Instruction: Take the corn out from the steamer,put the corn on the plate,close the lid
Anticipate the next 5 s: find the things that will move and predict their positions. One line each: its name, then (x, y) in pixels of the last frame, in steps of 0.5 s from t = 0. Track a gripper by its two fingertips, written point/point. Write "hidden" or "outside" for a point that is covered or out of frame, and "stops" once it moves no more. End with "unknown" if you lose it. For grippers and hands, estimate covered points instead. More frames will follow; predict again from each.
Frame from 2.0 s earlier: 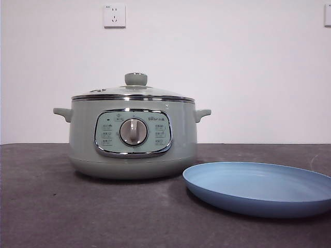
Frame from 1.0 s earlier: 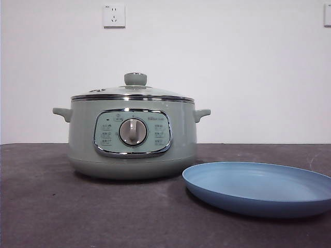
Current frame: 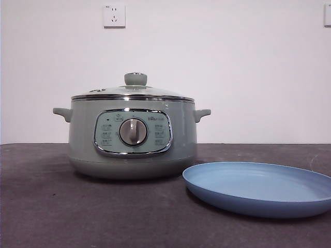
glass lid with green knob: (133, 92) (133, 92) (133, 92) (133, 92) (133, 92) (133, 92) (133, 92) (133, 92) (133, 92) (133, 92) (133, 76)
left gripper: outside outside outside outside outside (95, 48)/(125, 32) (114, 76)/(146, 68) (118, 85)/(150, 81) (124, 83)/(148, 82) (126, 83)/(147, 82) (125, 65)/(146, 63)

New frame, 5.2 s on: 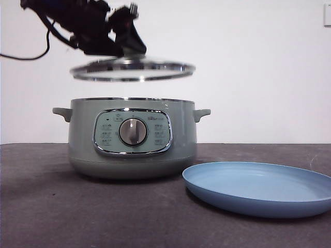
yellow corn cob: hidden hidden hidden hidden hidden hidden hidden hidden hidden (162, 44) (234, 2)
right gripper: outside (300, 0)/(321, 2) (286, 0)/(310, 7) (239, 0)/(270, 18) (171, 6)/(208, 33) (129, 45)/(170, 63) (107, 103)/(151, 103) (111, 126)/(154, 125) (123, 116)/(149, 114) (126, 71)/(151, 66) outside

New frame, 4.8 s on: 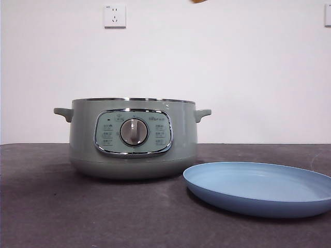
glass lid with green knob: hidden hidden hidden hidden (78, 0) (107, 27) (129, 62) (132, 82) (130, 88) (130, 89) (133, 92)
yellow corn cob: (200, 0) (276, 29) (273, 146) (259, 173) (252, 177) stops
left gripper: outside outside outside outside outside (106, 16)/(129, 14) (122, 48)/(145, 46) (126, 68)/(148, 68) (124, 78)/(145, 78) (124, 79)/(145, 79) (127, 82)/(147, 82)
right gripper: outside (253, 36)/(273, 26) (241, 152)/(264, 144) (228, 176)/(255, 168) (225, 112)/(266, 119) outside outside outside outside outside outside

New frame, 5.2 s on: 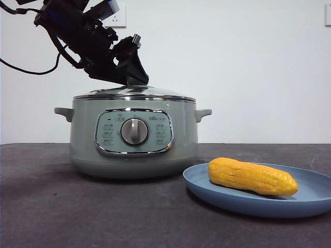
left gripper: (128, 84)/(148, 83) (127, 84)/(148, 83) (109, 64)/(137, 54) (85, 36)/(118, 19) (59, 9)/(88, 0) (60, 4)/(88, 0) outside outside outside outside outside

